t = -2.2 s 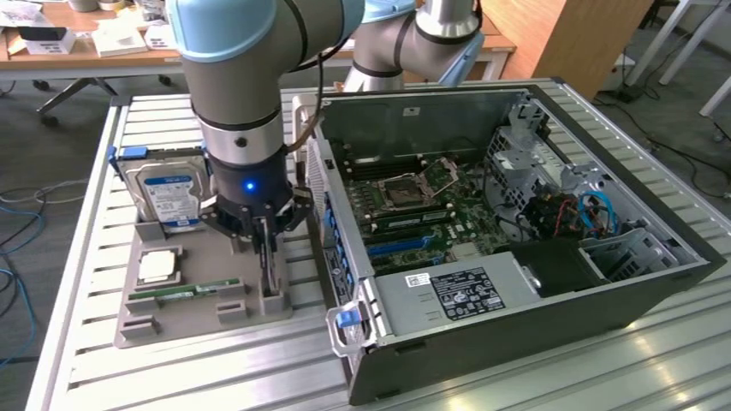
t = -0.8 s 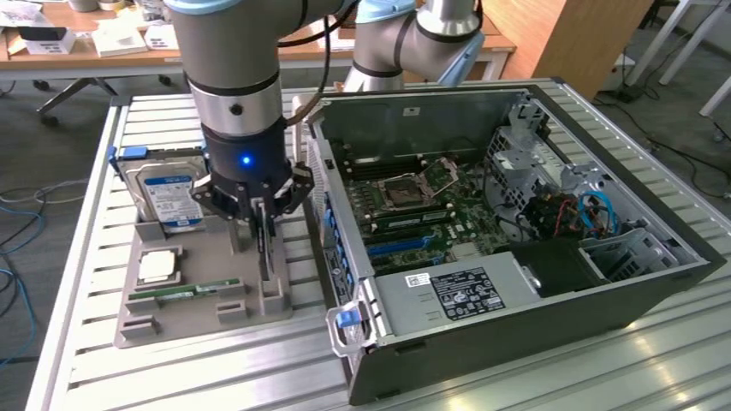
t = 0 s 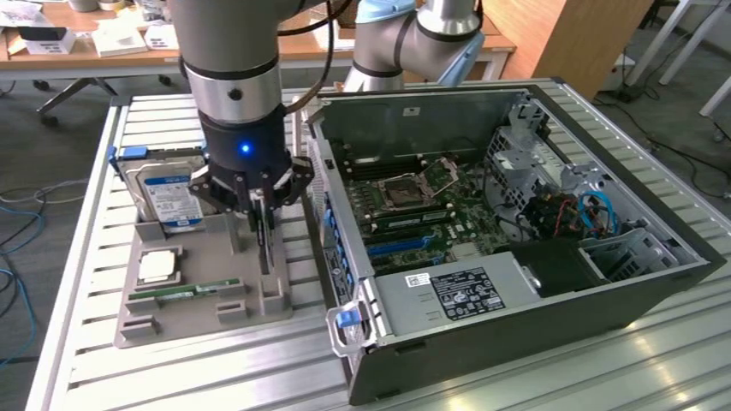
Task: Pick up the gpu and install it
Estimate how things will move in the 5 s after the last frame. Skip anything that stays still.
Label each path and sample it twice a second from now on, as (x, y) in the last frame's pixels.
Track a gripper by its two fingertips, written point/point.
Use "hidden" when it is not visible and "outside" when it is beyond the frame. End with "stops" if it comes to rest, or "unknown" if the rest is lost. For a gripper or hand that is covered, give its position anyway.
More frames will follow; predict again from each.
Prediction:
graphics card: (260, 231) (259, 222) (258, 209) (256, 196) (255, 184) (253, 169) (252, 157) (251, 147) (250, 137) (249, 133) (251, 131)
gripper: (271, 224)/(258, 226) (270, 216)/(256, 217) (268, 205)/(254, 207) (267, 193)/(252, 195) (265, 180)/(250, 182) (263, 168)/(248, 170) (262, 156)/(246, 158) (261, 146)/(244, 148) (260, 137)/(243, 139) stops

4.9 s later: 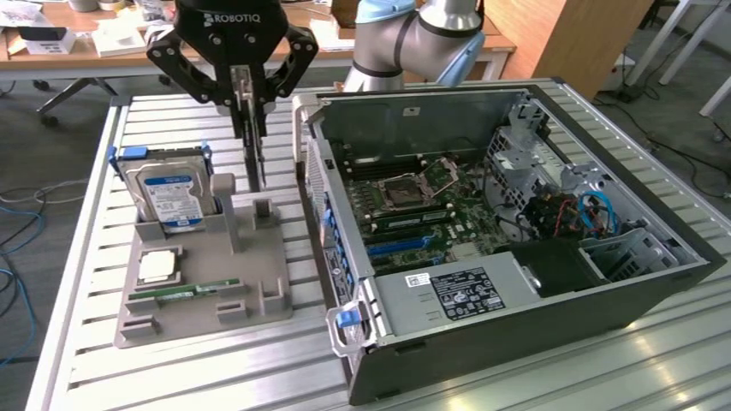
graphics card: (250, 131) (260, 131) (276, 130) (294, 129) (314, 128) (335, 127) (355, 125) (378, 123) (402, 121) (421, 120) (438, 118)
gripper: (260, 133)/(243, 135) (270, 132)/(253, 134) (286, 131)/(270, 132) (303, 129)/(287, 131) (321, 128)/(306, 129) (342, 126)/(327, 127) (363, 124)/(348, 125) (383, 122)/(369, 123) (402, 120)/(388, 121) (420, 119)/(407, 120) (438, 117)/(425, 118)

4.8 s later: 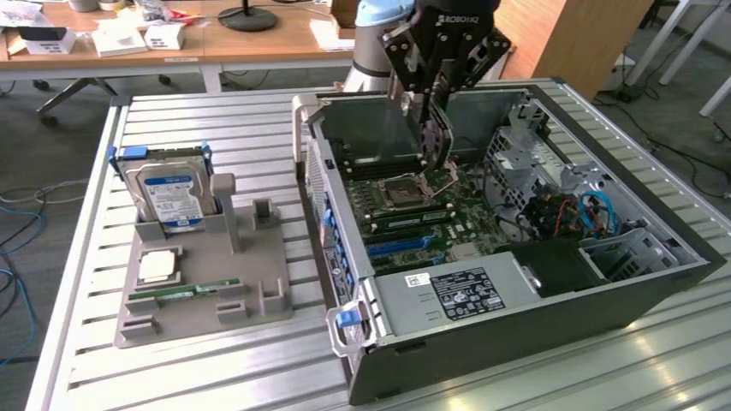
graphics card: (432, 119) (448, 117) (461, 116) (474, 114) (488, 112) (498, 111) (507, 110) (516, 108) (524, 107) stops
gripper: (431, 118)/(418, 119) (449, 116)/(436, 117) (466, 115)/(453, 116) (482, 113)/(470, 114) (497, 112)/(485, 113) (510, 111)/(498, 112) (522, 110)/(511, 111) (528, 109)/(517, 110) (535, 108)/(524, 109) stops

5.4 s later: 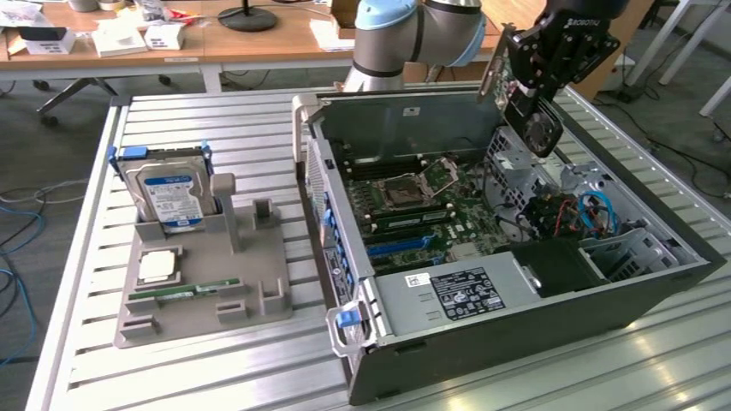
graphics card: (525, 107) (525, 107) (524, 107) (522, 107) (520, 107) (518, 107) (516, 107) (514, 107) stops

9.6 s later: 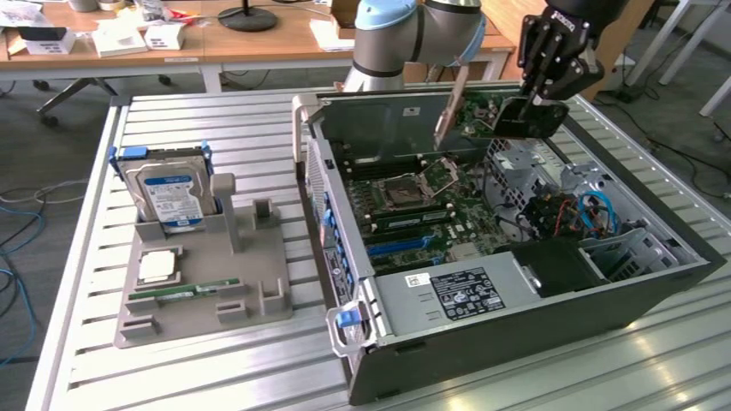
graphics card: (501, 114) (501, 115) (501, 116) (500, 118) (499, 120) (497, 123) (495, 126) (493, 129) (492, 132) (490, 135) (489, 139)
gripper: (520, 109)/(526, 117) (520, 109)/(526, 117) (520, 110)/(526, 118) (518, 112)/(524, 120) (516, 114)/(522, 122) (514, 117)/(520, 125) (512, 119)/(518, 127) (510, 123)/(516, 131) (508, 126)/(514, 134) (507, 129)/(513, 137) (505, 133)/(511, 141)

